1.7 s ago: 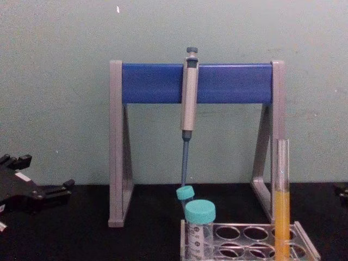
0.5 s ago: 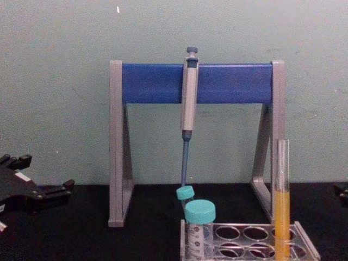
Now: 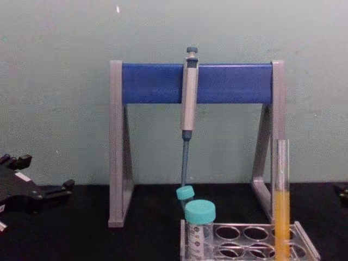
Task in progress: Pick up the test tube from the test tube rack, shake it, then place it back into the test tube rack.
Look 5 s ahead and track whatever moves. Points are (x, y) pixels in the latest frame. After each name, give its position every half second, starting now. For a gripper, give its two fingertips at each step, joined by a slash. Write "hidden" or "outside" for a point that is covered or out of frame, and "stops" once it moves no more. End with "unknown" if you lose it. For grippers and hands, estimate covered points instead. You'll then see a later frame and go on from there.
robot's right gripper: (339, 187)/outside (336, 177)/outside outside (323, 200)/outside (283, 202)/(322, 184) (268, 202)/(306, 186) (260, 201)/(296, 186) (258, 200)/(295, 186) (259, 199)/(295, 186) (266, 196)/(287, 188) (274, 194)/(283, 190)

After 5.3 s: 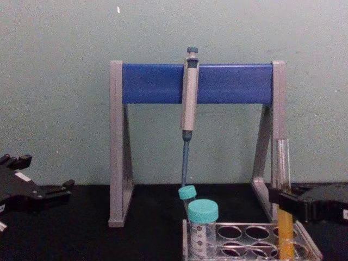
glass test tube with orange liquid: (285, 206) (284, 205) (284, 200) (284, 185) (282, 166) (288, 146) (283, 143) (279, 141) (263, 134) (285, 129) (302, 131)
robot's right gripper: (274, 194)/(283, 190) (273, 193)/(282, 189) (272, 187)/(281, 184) (272, 172)/(281, 169) (271, 152)/(280, 148) (277, 134)/(286, 130) (281, 131)/(290, 127) (273, 130)/(282, 126) (250, 122)/(259, 119) (275, 117)/(284, 113) (293, 119)/(302, 116)

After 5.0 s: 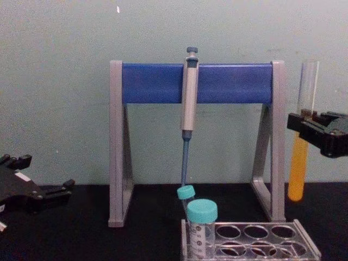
glass test tube with orange liquid: (302, 131) (265, 143) (242, 132) (278, 131) (292, 136) (264, 141) (246, 137) (274, 136) (287, 137) (291, 139) (292, 148)
robot's right gripper: (293, 119)/(302, 116) (256, 131)/(265, 126) (232, 121)/(241, 117) (266, 119)/(275, 115) (291, 124)/(300, 120) (248, 132)/(257, 128) (225, 122)/(234, 118) (264, 122)/(273, 119) (278, 121)/(287, 118) (282, 123)/(291, 120) (285, 136)/(294, 132)

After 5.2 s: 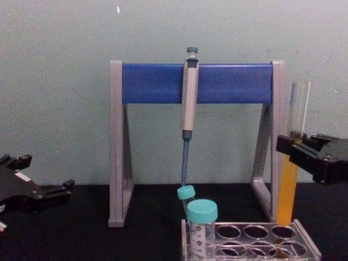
glass test tube with orange liquid: (292, 153) (293, 159) (294, 163) (293, 168) (290, 172) (290, 180) (290, 189) (289, 194) (288, 199) (287, 204) (287, 206)
robot's right gripper: (282, 141)/(291, 137) (284, 146)/(293, 142) (285, 149)/(294, 145) (283, 156)/(292, 152) (279, 161)/(287, 157) (280, 170)/(288, 166) (280, 176)/(288, 172) (278, 180)/(287, 176) (277, 186)/(285, 182) (276, 192)/(284, 188) (276, 194)/(284, 190)

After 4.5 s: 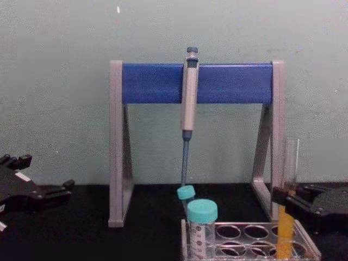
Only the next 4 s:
glass test tube with orange liquid: (287, 204) (287, 206) (285, 207) (280, 207) stops
robot's right gripper: (276, 192)/(284, 188) (276, 194)/(284, 190) (275, 195)/(283, 191) (267, 199)/(288, 187) (262, 203)/(295, 184) (266, 172)/(301, 157) (289, 154)/(328, 142) (310, 158)/outside (309, 176)/outside

